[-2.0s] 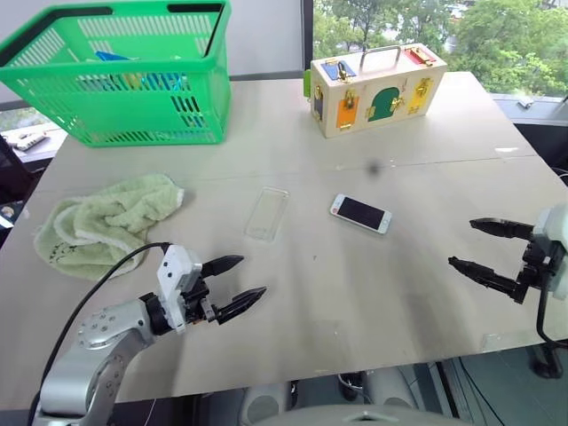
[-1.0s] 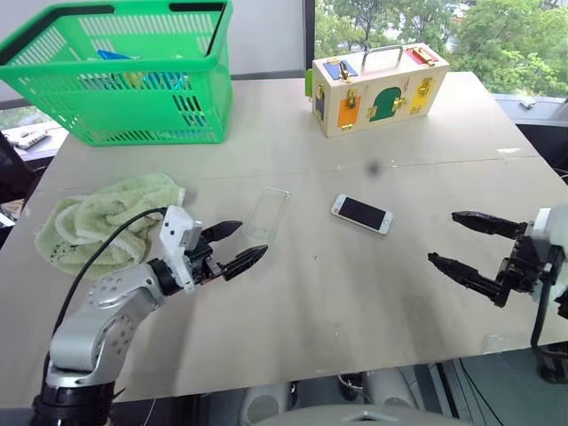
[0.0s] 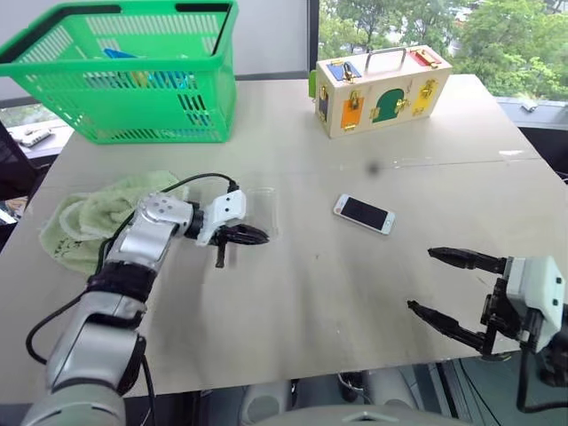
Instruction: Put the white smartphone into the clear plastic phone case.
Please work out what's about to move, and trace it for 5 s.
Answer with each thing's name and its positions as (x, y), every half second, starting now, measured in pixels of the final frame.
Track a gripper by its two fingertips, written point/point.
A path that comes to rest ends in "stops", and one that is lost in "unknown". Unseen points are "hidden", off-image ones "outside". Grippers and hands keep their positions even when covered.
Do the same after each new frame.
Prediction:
clear plastic phone case: (260, 213) (262, 203) (273, 205) (273, 210) (268, 215) (282, 241) (302, 249) stops
left gripper: (268, 236)/(269, 241) (287, 217)/(288, 221) (296, 216)/(295, 222) (280, 217)/(279, 226) (267, 224)/(267, 227) (280, 252)/(280, 256) (309, 260)/(309, 264) (301, 233)/(310, 273) (276, 235)/(291, 272) (264, 244)/(283, 281) (253, 233)/(273, 269)
right gripper: (428, 251)/(407, 303) (421, 241)/(401, 294) (419, 239)/(400, 290) (420, 239)/(397, 289) (421, 239)/(394, 288) (417, 229)/(391, 275) (413, 234)/(391, 280) (407, 221)/(384, 263) (385, 201)/(367, 228) (368, 199)/(354, 225) (367, 205)/(359, 227)

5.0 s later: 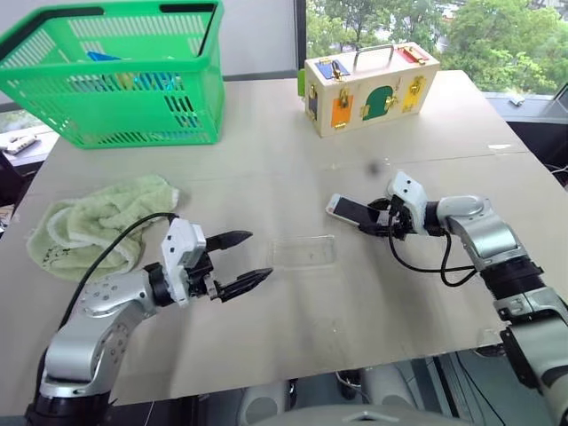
white smartphone: (356, 214) (306, 239) (314, 249) (315, 251) (316, 252) (316, 253) stops
left gripper: (253, 233)/(273, 269) (238, 238)/(255, 274) (238, 244)/(254, 281) (239, 243)/(255, 280) (239, 245)/(254, 283) (238, 248)/(252, 286) stops
right gripper: (367, 205)/(359, 227) (316, 223)/(314, 254) (323, 232)/(324, 263) (324, 233)/(325, 267) (313, 229)/(314, 261) (300, 235)/(301, 247) (293, 248)/(293, 254) (292, 252)/(292, 256) (291, 253)/(291, 258) (295, 246)/(295, 250) (304, 233)/(304, 237)

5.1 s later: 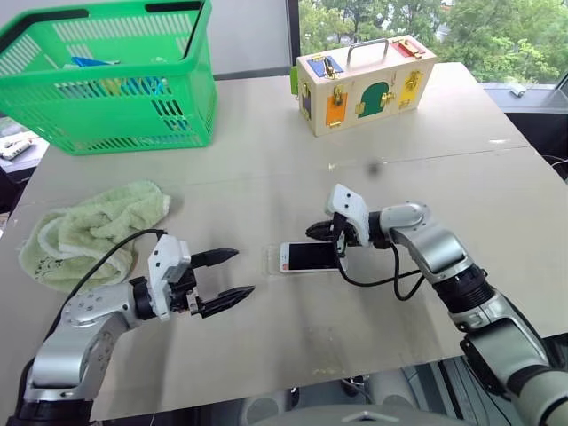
white smartphone: (313, 256) (311, 261) (311, 261) (311, 270) (311, 270) (310, 268) (309, 264) (309, 261) (308, 262) (305, 264) (306, 268)
left gripper: (240, 251)/(256, 287) (240, 251)/(256, 287) (240, 250)/(257, 286) (240, 253)/(257, 288) (239, 256)/(255, 292) (236, 257)/(251, 292) (235, 258)/(249, 294) (232, 258)/(246, 295) (225, 259)/(240, 296) (226, 255)/(242, 291) (228, 253)/(245, 289)
right gripper: (306, 231)/(306, 234) (306, 235)/(306, 239) (294, 236)/(294, 240) (293, 249)/(294, 253) (307, 269)/(308, 273) (310, 287)/(312, 291) (298, 272)/(299, 276) (289, 259)/(289, 263) (289, 256)/(290, 260) (284, 255)/(285, 259) (288, 248)/(289, 251)

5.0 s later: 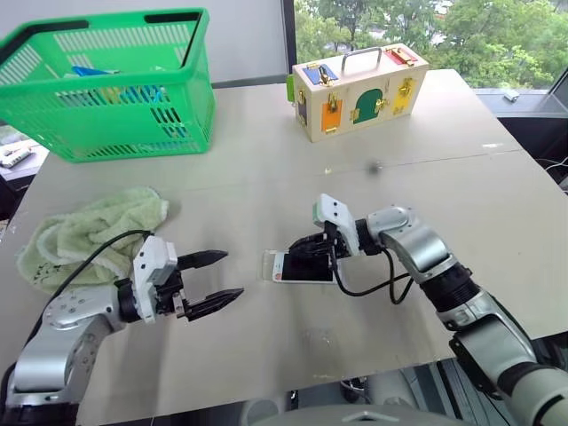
white smartphone: (306, 268) (305, 265) (305, 264) (305, 262) (302, 256) (308, 256) (318, 255) (341, 246) (358, 237) (356, 239) (354, 241)
clear plastic phone case: (296, 264) (296, 263) (296, 263) (296, 263) (296, 263) (303, 262) (313, 261) (338, 251) (355, 241) stops
left gripper: (228, 253)/(245, 289) (230, 254)/(245, 290) (229, 255)/(245, 291) (231, 256)/(246, 292) (238, 259)/(253, 295) (254, 268)/(264, 291) (278, 274)/(278, 278) (307, 270)/(307, 273) (325, 258)/(325, 262) (315, 254)/(315, 257) (303, 249)/(303, 253)
right gripper: (288, 248)/(289, 251) (302, 296)/(304, 300) (299, 291)/(301, 294) (293, 285)/(294, 289) (292, 270)/(293, 273) (316, 253)/(317, 257) (354, 256)/(355, 259) (372, 251)/(372, 255) (375, 238)/(375, 241) (369, 220)/(369, 224) (364, 210)/(365, 213)

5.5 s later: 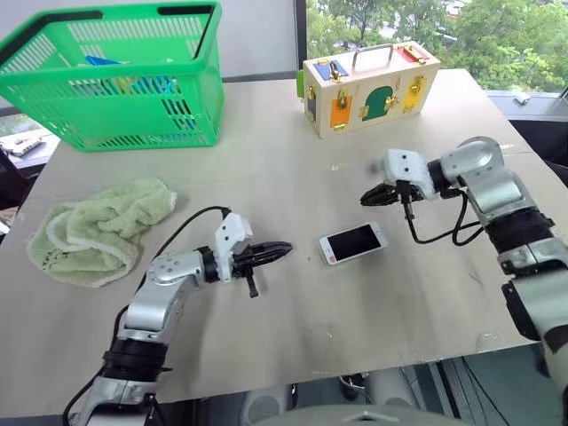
white smartphone: (353, 243) (353, 243) (353, 243) (353, 243) (349, 244) (344, 242) (339, 240) (336, 240) (335, 241) (333, 244) (331, 247)
clear plastic phone case: (351, 245) (351, 245) (351, 245) (350, 245) (349, 246) (344, 244) (339, 242) (336, 241) (335, 242) (333, 245) (331, 248)
left gripper: (292, 245)/(292, 248) (292, 248)/(292, 252) (296, 253)/(296, 256) (305, 255)/(305, 259) (312, 250)/(312, 254) (311, 243)/(311, 247) (304, 235)/(304, 239) (315, 233)/(315, 236) (322, 236)/(322, 240) stops
right gripper: (360, 200)/(361, 203) (342, 234)/(343, 238) (338, 242)/(338, 246) (349, 224)/(350, 228) (370, 231)/(371, 234) (376, 234)/(377, 237) (375, 233)/(375, 236) (368, 231)/(368, 234) (361, 234)/(362, 238) (359, 241)/(359, 244) (354, 253)/(355, 256)

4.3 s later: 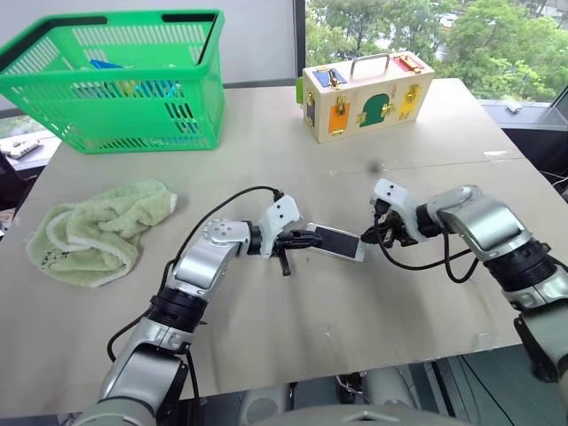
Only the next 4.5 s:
left gripper: (322, 237)/(322, 241) (323, 238)/(323, 242) (323, 239)/(323, 243) (323, 240)/(323, 244) (325, 240)/(325, 244) (326, 240)/(326, 243) (325, 241)/(325, 245) (325, 244)/(325, 247) (310, 203)/(322, 214) (274, 216)/(294, 237)
right gripper: (360, 236)/(361, 240) (356, 248)/(357, 252) (355, 253)/(356, 256) (354, 253)/(355, 257) (353, 255)/(354, 258) (352, 256)/(353, 259) (348, 258)/(349, 261) (341, 260)/(342, 264) (360, 210)/(348, 229) (420, 231)/(399, 262)

